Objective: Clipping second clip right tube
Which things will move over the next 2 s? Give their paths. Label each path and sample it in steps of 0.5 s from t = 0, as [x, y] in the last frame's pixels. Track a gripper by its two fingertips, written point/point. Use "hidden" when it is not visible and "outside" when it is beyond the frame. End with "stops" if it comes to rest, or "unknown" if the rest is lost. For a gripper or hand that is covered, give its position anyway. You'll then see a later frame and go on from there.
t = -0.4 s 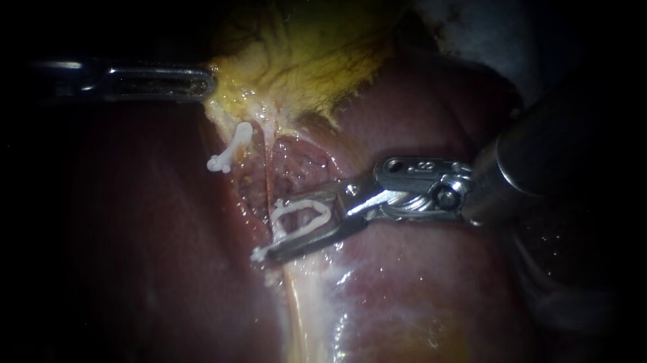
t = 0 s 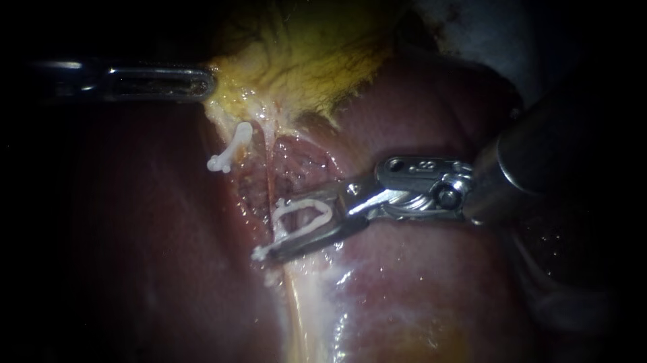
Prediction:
white surgical clip: [295, 224] [302, 221] [296, 220] [287, 223] [277, 226]
thin pink tube (cystic artery): [273, 202] [287, 203] [287, 203] [283, 203] [280, 203]
right gripper: [280, 205]/[259, 258] [286, 202]/[267, 257] [277, 202]/[266, 256] [260, 215]/[258, 255] [244, 227]/[250, 253]

